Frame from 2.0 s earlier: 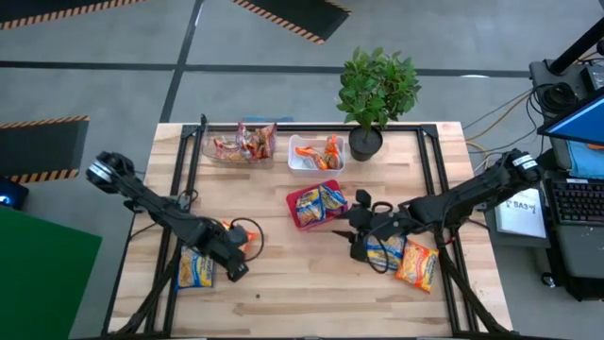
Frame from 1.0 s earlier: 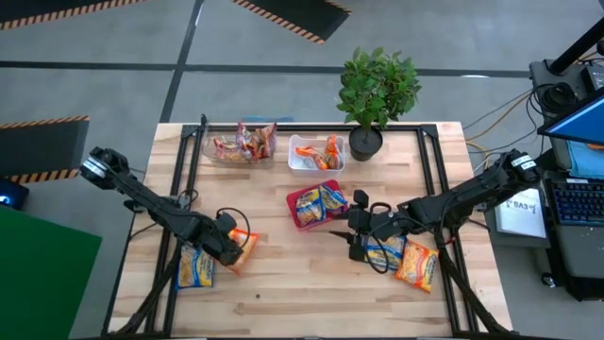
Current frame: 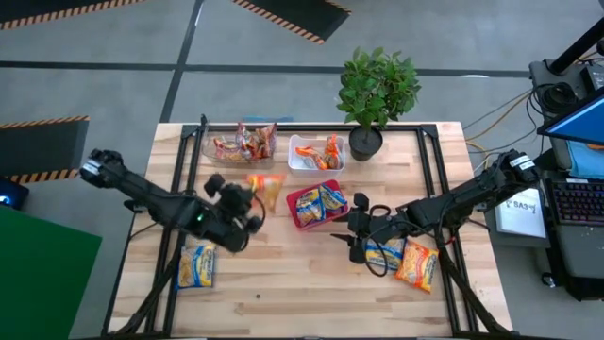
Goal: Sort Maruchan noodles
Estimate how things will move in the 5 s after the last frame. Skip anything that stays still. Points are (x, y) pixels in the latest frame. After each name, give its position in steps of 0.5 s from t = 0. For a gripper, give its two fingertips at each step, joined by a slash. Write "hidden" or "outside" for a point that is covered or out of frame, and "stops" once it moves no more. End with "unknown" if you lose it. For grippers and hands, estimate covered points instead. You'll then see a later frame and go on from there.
orange noodle packet: (266, 192) (281, 150) (297, 145) (304, 146) (307, 146) (304, 148) (303, 152) stops
robot's left gripper: (257, 189)/(257, 189) (273, 146)/(273, 146) (288, 142)/(288, 142) (297, 140)/(297, 140) (298, 138)/(302, 143) (302, 135)/(307, 143) (300, 133)/(303, 137) (304, 147)/(305, 149) (300, 150)/(301, 152) (290, 216)/(290, 219) (285, 235)/(285, 238)
robot's right gripper: (330, 234)/(331, 223) (331, 234)/(332, 222) (331, 232)/(332, 220) (330, 232)/(332, 220) (330, 232)/(332, 220) (330, 231)/(332, 219) (331, 229)/(333, 218) (331, 229)/(333, 217) (331, 230)/(333, 219) (335, 251)/(337, 243) (377, 254)/(380, 249)

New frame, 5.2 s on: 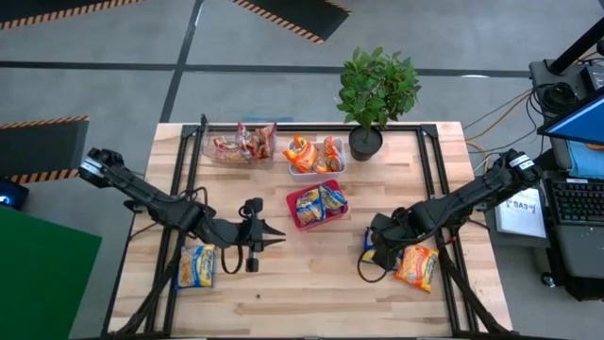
blue noodle packet: (382, 249) (369, 251) (355, 252) (342, 254) (342, 254) (336, 256) (330, 257) (319, 240) (310, 210) (304, 199) (298, 201)
robot's left gripper: (285, 235)/(285, 238) (285, 235)/(285, 238) (286, 237)/(286, 240) (291, 245)/(291, 248) (294, 248)/(294, 251) (295, 248)/(295, 251) (295, 240)/(296, 242) (286, 220)/(287, 223) (264, 193)/(265, 196) stops
robot's right gripper: (384, 251)/(386, 247) (384, 251)/(384, 249) (346, 254)/(346, 252) (363, 250)/(364, 248) (364, 255)/(369, 247) (347, 260)/(356, 248) (339, 252)/(341, 249) (330, 243)/(330, 242) (317, 197)/(317, 197) (296, 209)/(296, 209) (295, 215)/(295, 214)

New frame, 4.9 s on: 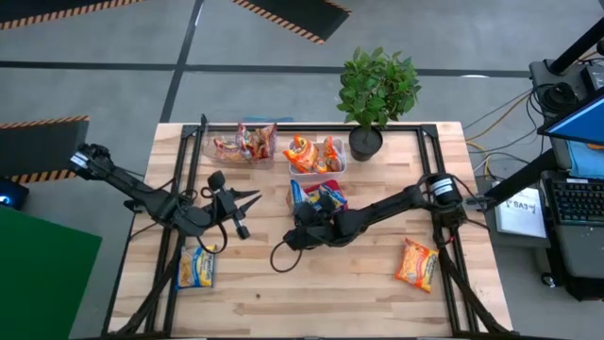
blue noodle packet: (196, 266) (196, 266) (196, 266) (196, 266) (196, 266) (196, 266) (196, 266) (199, 263) (238, 260) (277, 257) (282, 263)
robot's left gripper: (260, 191)/(261, 194) (260, 191)/(261, 194) (260, 191)/(261, 193) (265, 206)/(265, 209) (258, 258)/(260, 259) (214, 254)/(218, 258) (203, 252)/(211, 259) (213, 253)/(214, 254) (260, 246)/(260, 246) (277, 256)/(277, 256) (283, 262)/(283, 262)
robot's right gripper: (295, 214)/(295, 213) (299, 213)/(303, 208) (314, 197)/(317, 194) (326, 201)/(326, 201) (343, 216)/(343, 216) (341, 221)/(342, 221) (341, 222)/(341, 222) (341, 222)/(341, 222) (324, 234)/(324, 234) (302, 256)/(301, 246) (293, 270)/(286, 254)

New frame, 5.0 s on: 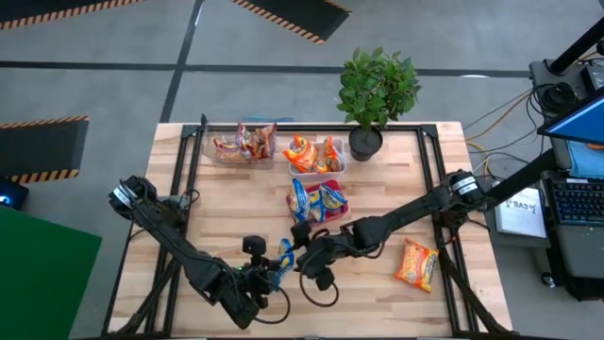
blue noodle packet: (282, 263) (286, 263) (292, 261) (295, 201) (303, 199) (311, 200) (315, 201) stops
robot's left gripper: (283, 262)/(283, 262) (284, 262)/(284, 262) (270, 240)/(270, 250) (250, 205)/(256, 216) (245, 199)/(251, 208) (246, 200)/(252, 210) (248, 203)/(254, 212) (249, 204)/(255, 213) (250, 205)/(256, 215) (251, 205)/(257, 215) (260, 213)/(265, 223)
robot's right gripper: (293, 270)/(286, 254) (288, 267)/(287, 265) (294, 253)/(294, 253) (306, 195)/(306, 195) (318, 182)/(318, 182) (315, 211)/(316, 209) (317, 223)/(318, 216) (297, 209)/(297, 206) (297, 206)/(297, 206) (301, 209)/(301, 209) (306, 190)/(306, 190)

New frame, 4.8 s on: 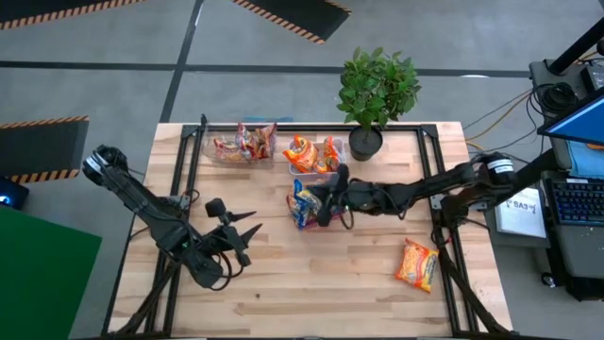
orange noodle packet: (417, 264) (417, 264) (417, 264) (417, 264) (417, 264) (417, 264) (404, 264) (359, 259) (352, 259) (320, 271) (301, 279)
robot's left gripper: (256, 212)/(261, 222) (263, 215)/(267, 224) (263, 216)/(268, 224) (264, 216)/(268, 224) (265, 217)/(269, 225) (266, 217)/(270, 226) (266, 217)/(270, 225) (271, 227)/(274, 235) (275, 236)/(277, 245) (282, 244)/(284, 253) (279, 280)/(279, 291)
robot's right gripper: (306, 189)/(306, 189) (303, 197)/(303, 197) (298, 196)/(298, 196) (298, 204)/(298, 204) (332, 223)/(332, 223) (401, 277)/(401, 277) (401, 274)/(401, 274) (340, 252)/(340, 252) (396, 247)/(396, 247) (348, 268)/(348, 268) (346, 270)/(346, 269)

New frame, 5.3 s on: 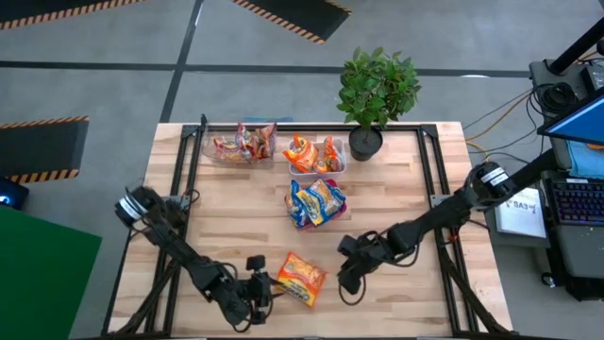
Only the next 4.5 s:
orange noodle packet: (301, 279) (300, 279) (298, 278) (295, 276) (293, 273) (292, 237) (299, 169) (311, 145) (312, 147) (314, 149)
robot's left gripper: (283, 285)/(284, 292) (283, 284)/(283, 289) (282, 283)/(283, 288) (283, 280)/(284, 285) (279, 278)/(280, 283) (259, 259)/(260, 265) (238, 215)/(241, 221) stops
robot's right gripper: (337, 277)/(340, 271) (320, 284)/(327, 270) (306, 284)/(310, 271) (300, 280)/(303, 273) (301, 279)/(301, 278) (295, 250)/(295, 249) (308, 157)/(308, 156) (313, 149)/(313, 149) (317, 156)/(321, 154) (313, 147)/(315, 146)

